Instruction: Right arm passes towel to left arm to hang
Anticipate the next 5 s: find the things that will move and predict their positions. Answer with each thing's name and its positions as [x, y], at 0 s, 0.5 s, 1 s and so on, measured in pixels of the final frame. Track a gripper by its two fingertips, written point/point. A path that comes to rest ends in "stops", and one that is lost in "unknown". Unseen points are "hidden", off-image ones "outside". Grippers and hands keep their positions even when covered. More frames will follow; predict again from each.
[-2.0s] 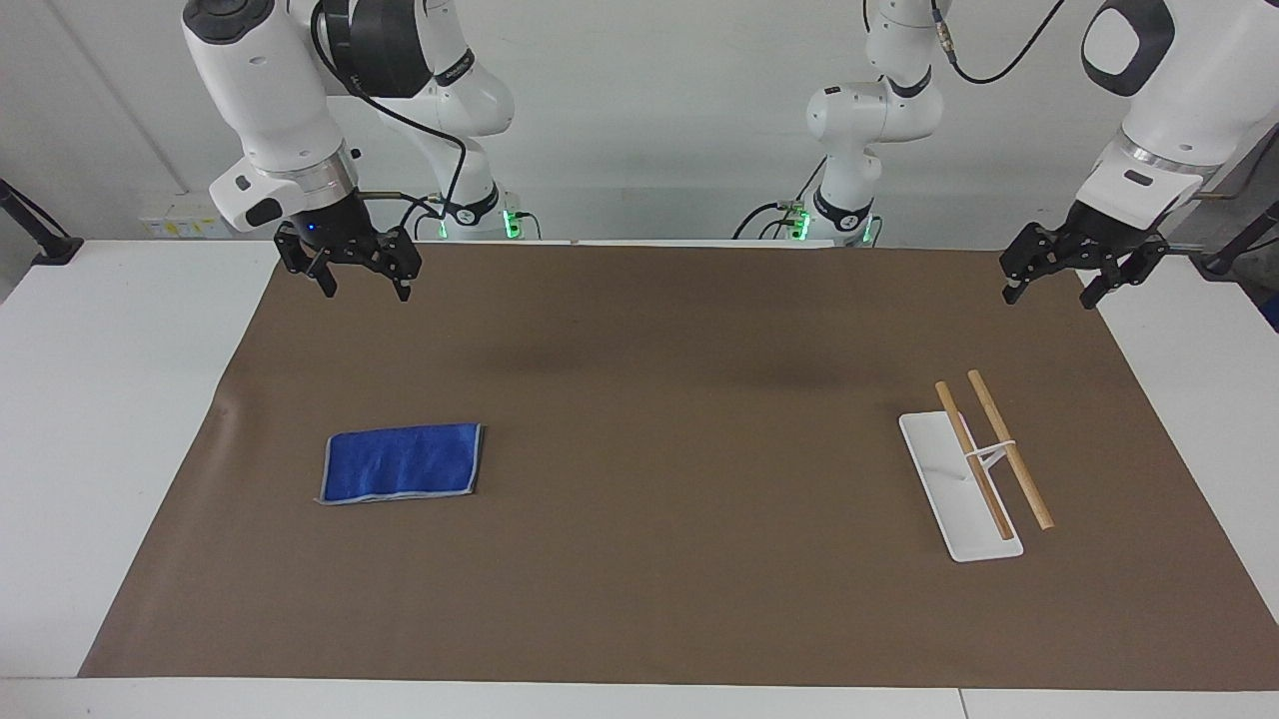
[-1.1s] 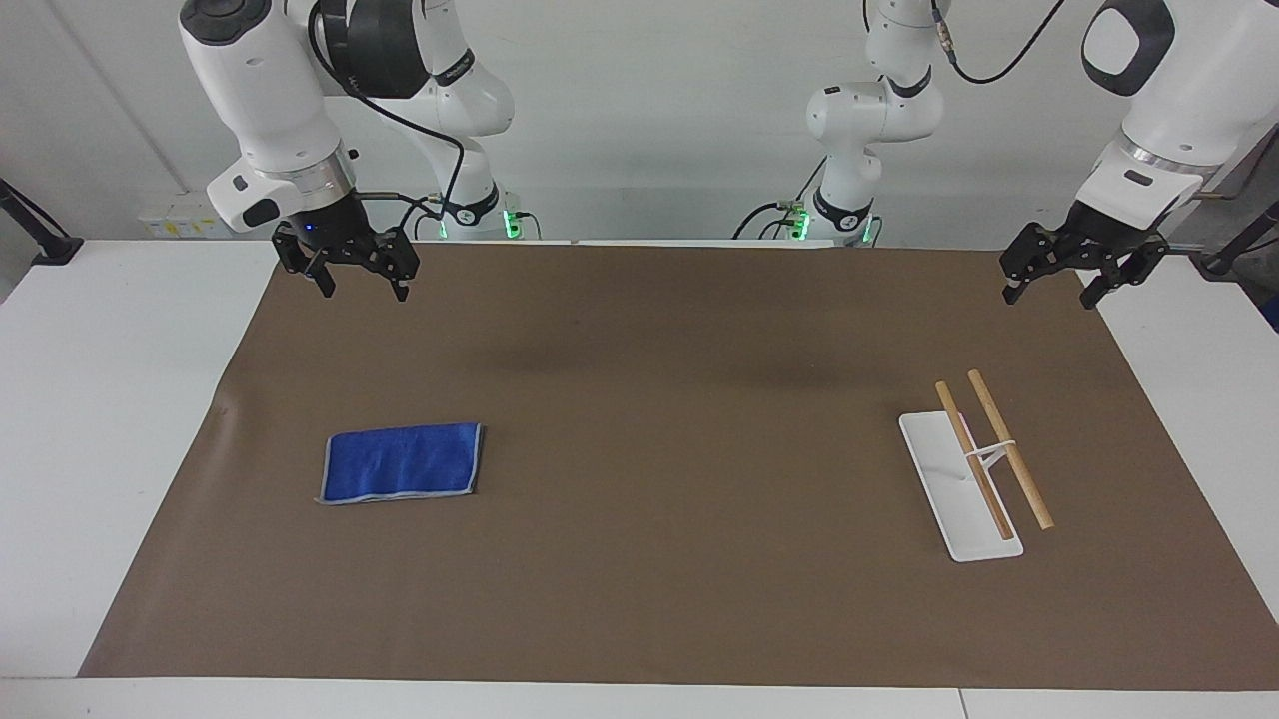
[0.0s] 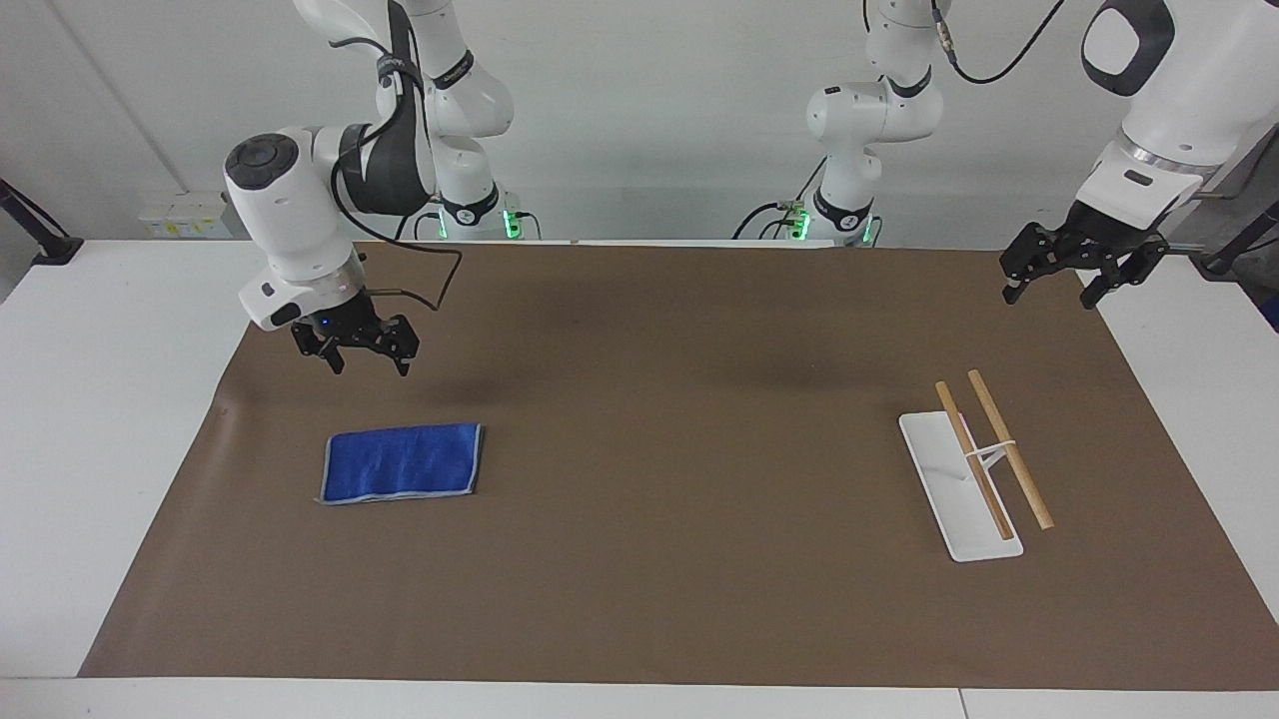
blue towel: [402, 461] [402, 461] [402, 461] [402, 462] [402, 463] [414, 461] [500, 453] [598, 426] [661, 410] [701, 401] [733, 382]
robot's left gripper: [1012, 299]/[1085, 302] [1012, 299]/[1085, 302] [1012, 299]/[1085, 302] [1012, 299]/[1085, 302] [1012, 299]/[1085, 302] [1012, 299]/[1085, 302] [1012, 299]/[1085, 302] [1012, 299]/[1085, 302] [1007, 298]/[1080, 302] [1001, 296]/[1072, 301] [928, 304]/[975, 316]
robot's right gripper: [342, 372]/[402, 374] [360, 431]/[416, 432] [375, 447]/[429, 448] [377, 457]/[430, 456] [397, 462]/[416, 461] [408, 456]/[417, 456] [487, 438]/[495, 437] [590, 411]/[598, 410] [658, 394]/[666, 392] [720, 370]/[726, 368] [722, 371]/[728, 370]

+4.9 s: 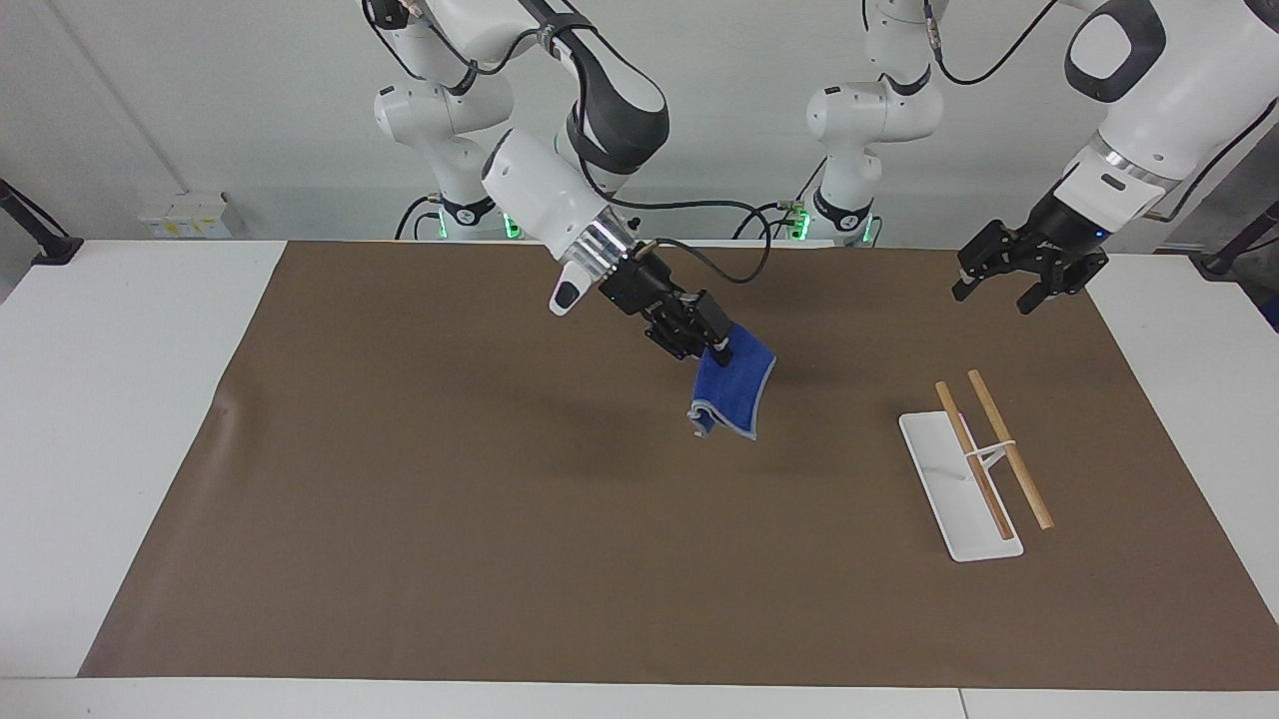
blue towel: [733, 382] [730, 385] [729, 385] [729, 386] [727, 387] [727, 387] [728, 387] [729, 387] [731, 387] [752, 405] [814, 427]
robot's left gripper: [938, 302]/[989, 314] [875, 307]/[902, 315] [786, 333]/[796, 327] [753, 356]/[758, 346] [768, 369]/[762, 358] [754, 371]/[747, 359] [750, 384]/[745, 374] [747, 386]/[744, 381] [747, 385]/[747, 385] [769, 394]/[769, 394] [836, 418]/[836, 417]
robot's right gripper: [722, 370]/[728, 369] [722, 373]/[727, 371] [721, 373]/[727, 371] [721, 373]/[727, 371] [721, 374]/[726, 372] [720, 374]/[726, 372] [720, 374]/[726, 372] [720, 374]/[726, 372] [720, 374]/[726, 372] [703, 378]/[727, 372] [666, 392]/[694, 387]

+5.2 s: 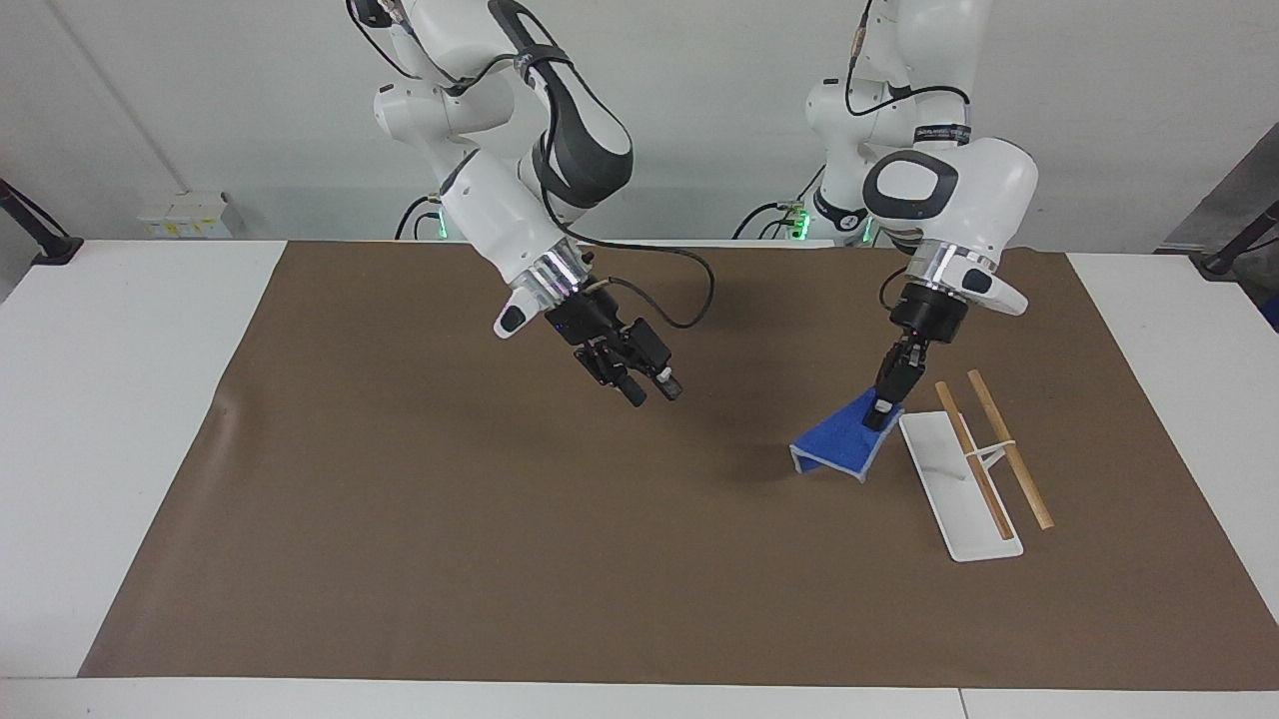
blue towel: [847, 437] [945, 458] [992, 459] [1012, 456] [998, 457] [986, 457] stops
robot's left gripper: [871, 428]/[871, 427] [969, 450]/[968, 450] [1059, 451]/[1059, 451] [1091, 445]/[1090, 445] [1057, 440]/[1056, 440] [1036, 442]/[1035, 442] [1026, 455]/[1021, 449] [1049, 463]/[1031, 444] [1080, 455]/[1070, 437] [1093, 427]/[1103, 410] [1066, 376]/[1101, 360]
robot's right gripper: [644, 402]/[676, 395] [578, 397]/[624, 389] [453, 351]/[509, 352] [418, 332]/[479, 337] [396, 330]/[458, 338] [379, 330]/[441, 339] [336, 313]/[399, 323] [313, 282]/[378, 293] [303, 270]/[367, 281] [307, 268]/[372, 280] [317, 270]/[385, 278]

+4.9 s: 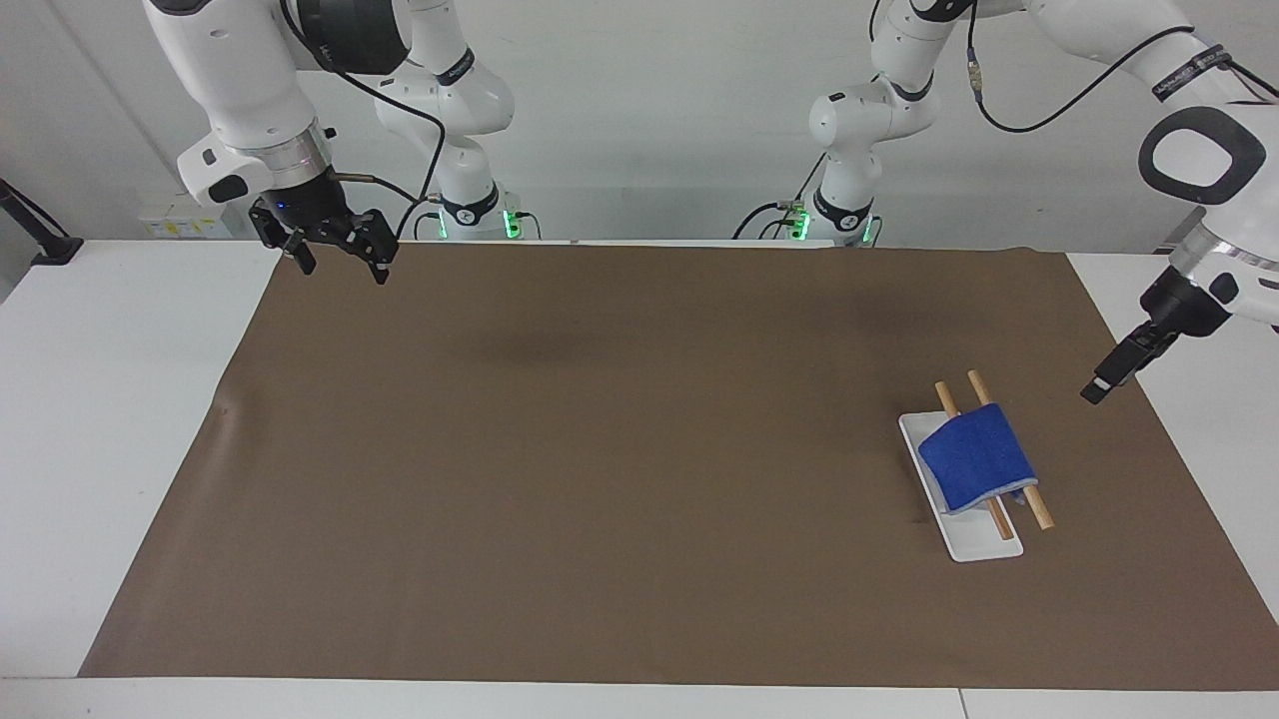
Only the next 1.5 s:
robot's left gripper: [1076, 383]/[1108, 366] [1013, 349]/[1061, 337] [1021, 330]/[1074, 325] [1027, 323]/[1094, 318]

